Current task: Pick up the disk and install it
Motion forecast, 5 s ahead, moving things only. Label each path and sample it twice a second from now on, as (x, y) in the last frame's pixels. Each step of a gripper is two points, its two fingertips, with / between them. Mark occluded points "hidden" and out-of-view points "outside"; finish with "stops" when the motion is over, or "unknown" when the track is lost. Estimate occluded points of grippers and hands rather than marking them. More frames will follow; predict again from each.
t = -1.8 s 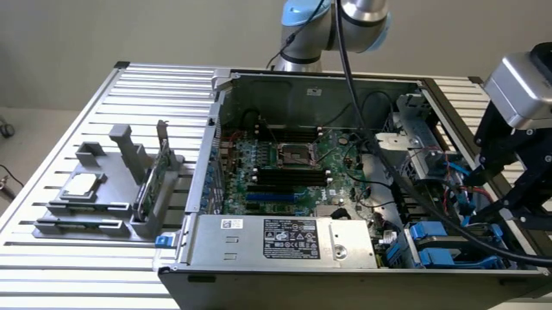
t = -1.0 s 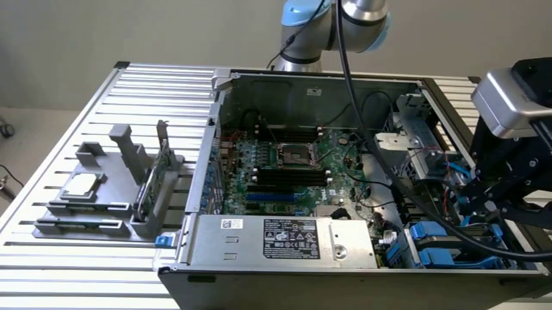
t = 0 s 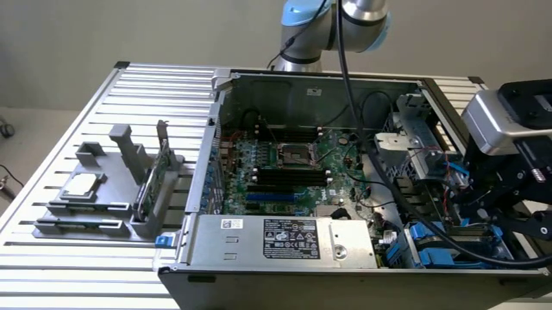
gripper: (463, 205)/(469, 218) (459, 209)/(465, 222) (456, 213)/(461, 225) (452, 217)/(458, 229) (449, 220)/(454, 232) (446, 224)/(451, 235) (444, 225)/(450, 237) (451, 218)/(456, 230) (460, 209)/(466, 221) (464, 205)/(470, 218) (464, 205)/(470, 218)

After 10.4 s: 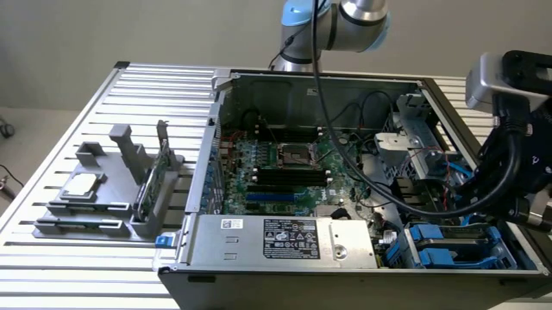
gripper: (465, 199)/(464, 211) (467, 199)/(465, 211) (468, 200)/(466, 211) (471, 200)/(468, 211) (474, 201)/(470, 211) (477, 202)/(472, 212) (480, 203)/(473, 212) (483, 205)/(475, 213) (485, 206)/(477, 213) (488, 208)/(479, 214) (491, 210)/(481, 215)

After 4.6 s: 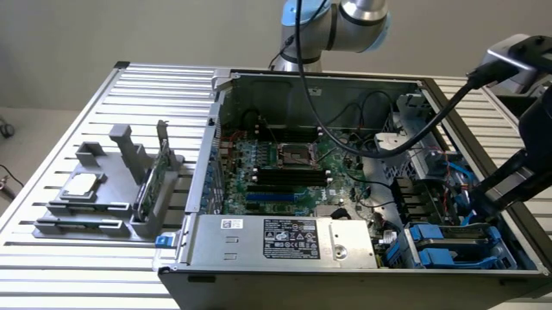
gripper: (489, 208)/(479, 215) (491, 210)/(481, 216) (494, 212)/(483, 217) (496, 214)/(484, 218) (495, 216)/(482, 219) (486, 218)/(473, 220) (482, 219)/(469, 220) (483, 220)/(469, 220) (484, 222)/(469, 221) stops

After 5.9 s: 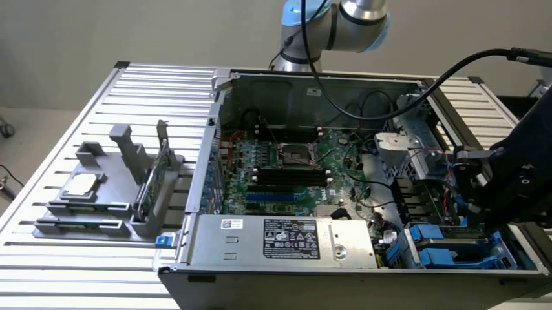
gripper: (487, 229)/(472, 224) (487, 232)/(472, 226) (485, 234)/(470, 227) (485, 235)/(470, 228) (490, 235)/(476, 227) (495, 235)/(480, 227) (496, 236)/(482, 227) (499, 235)/(484, 227) (504, 232)/(489, 224) (502, 227)/(488, 218) (498, 219)/(485, 210)

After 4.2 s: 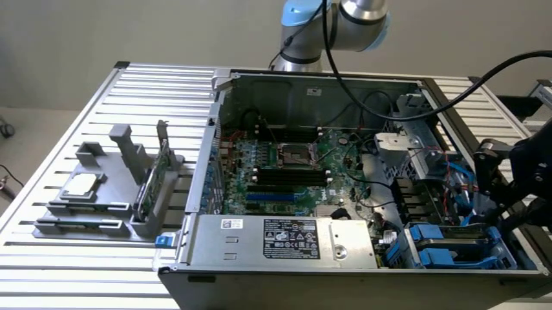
gripper: (504, 230)/(489, 222) (500, 223)/(486, 215) (497, 218)/(484, 209) (496, 221)/(483, 212) (497, 228)/(483, 217) (499, 234)/(480, 219) (497, 234)/(478, 219) (493, 232)/(475, 217) (491, 230)/(474, 215) stops

